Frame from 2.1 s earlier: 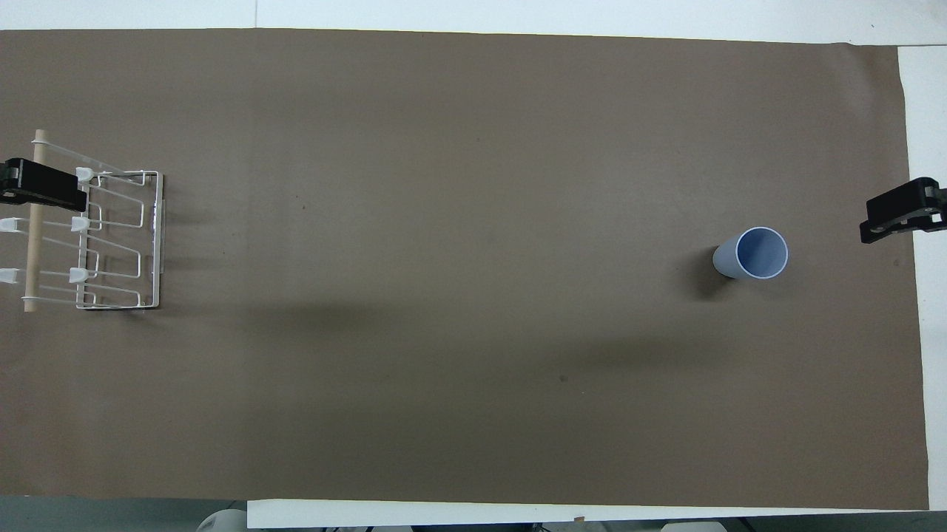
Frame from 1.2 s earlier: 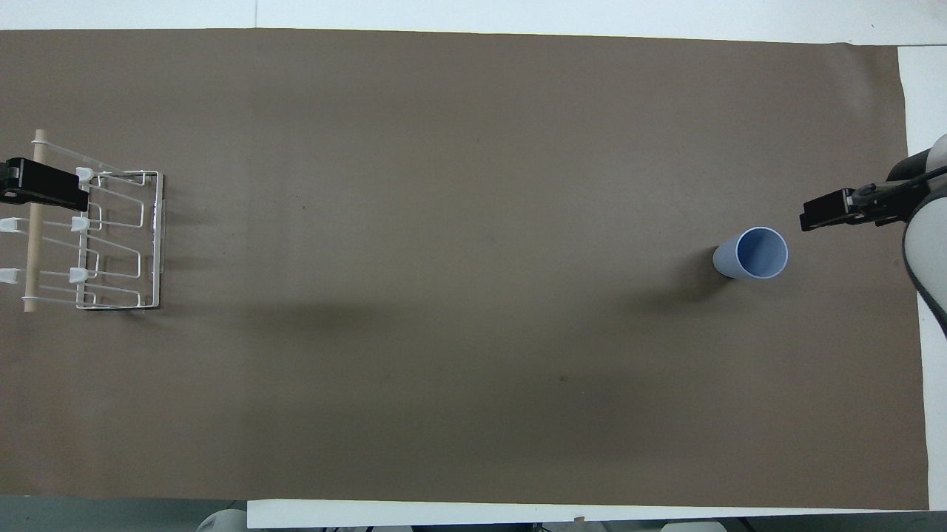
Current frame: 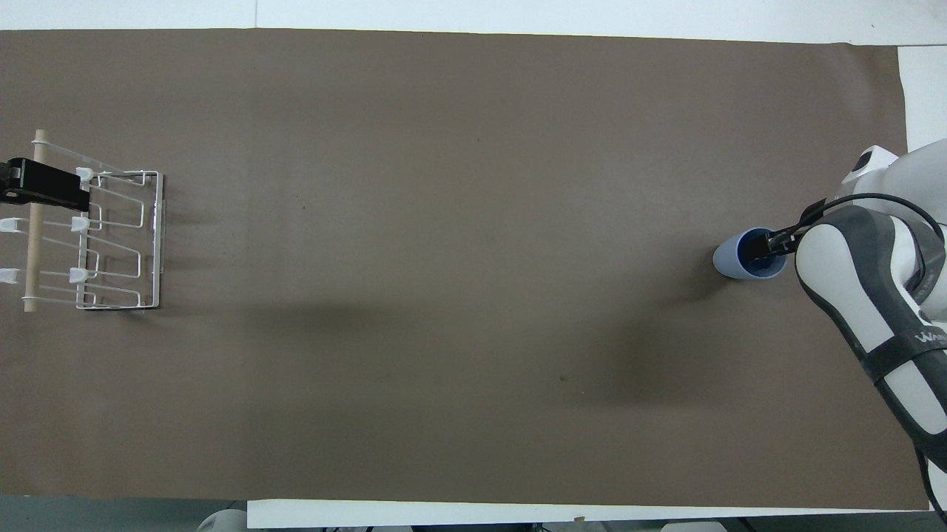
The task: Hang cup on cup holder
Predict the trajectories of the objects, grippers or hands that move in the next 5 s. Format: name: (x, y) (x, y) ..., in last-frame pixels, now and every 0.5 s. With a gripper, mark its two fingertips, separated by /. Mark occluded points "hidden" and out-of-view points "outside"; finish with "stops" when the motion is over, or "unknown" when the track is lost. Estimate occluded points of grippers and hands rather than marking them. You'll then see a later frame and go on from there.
blue plastic cup: (750, 254) (743, 255) (641, 241) (509, 242) (443, 236) (428, 239) (428, 239) (428, 239) (428, 239) (429, 239) (420, 236)
robot's left gripper: (77, 200)/outside (78, 200)/outside (77, 200)/outside (74, 211)/outside (167, 207)/(103, 252) (267, 210)/(236, 280) (341, 213)/(331, 286) (411, 210)/(413, 282) (414, 211)/(417, 277) (416, 214)/(419, 269) (415, 214)/(421, 268)
robot's right gripper: (787, 246)/(747, 253) (762, 253)/(759, 254) (653, 246)/(651, 246) (537, 250)/(535, 249) (452, 259)/(450, 258) (451, 258)/(449, 256) (451, 258)/(449, 256) (451, 258)/(449, 256) (451, 258)/(449, 256) (452, 257)/(450, 255) (474, 263)/(443, 240)

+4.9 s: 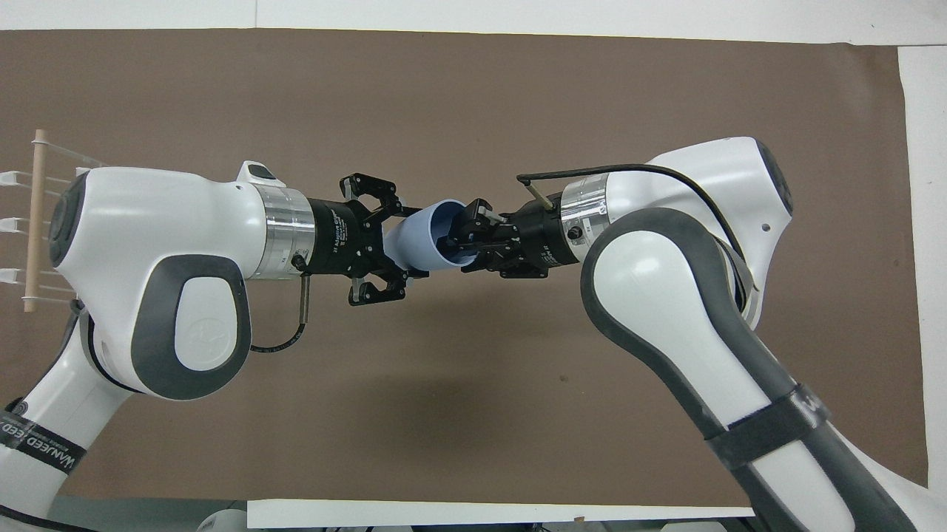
blue plastic cup: (431, 236) (391, 233) (235, 233) hidden hidden hidden hidden hidden hidden hidden hidden
robot's left gripper: (416, 213)/(421, 268) (375, 212)/(382, 263) (219, 208)/(222, 260) (51, 160)/(54, 218) (22, 151)/(21, 208) (12, 131)/(7, 186) (23, 128)/(13, 180) outside outside (24, 118)/(9, 167) (43, 131)/(27, 179)
robot's right gripper: (463, 263)/(442, 248) (553, 242)/(507, 212) (721, 213)/(661, 192) (896, 227)/(810, 212) (946, 242)/(854, 233) stops

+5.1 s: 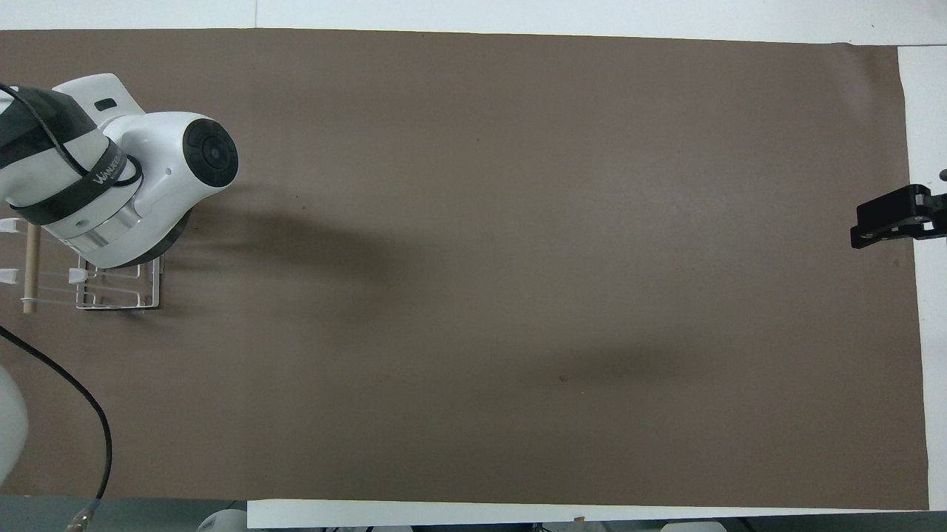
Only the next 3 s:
robot's left gripper: (45, 133)/(29, 181) (68, 153)/(51, 204) (69, 138)/(50, 197) (50, 114)/(15, 175) (49, 123)/(3, 186) (72, 165)/outside (69, 185)/outside

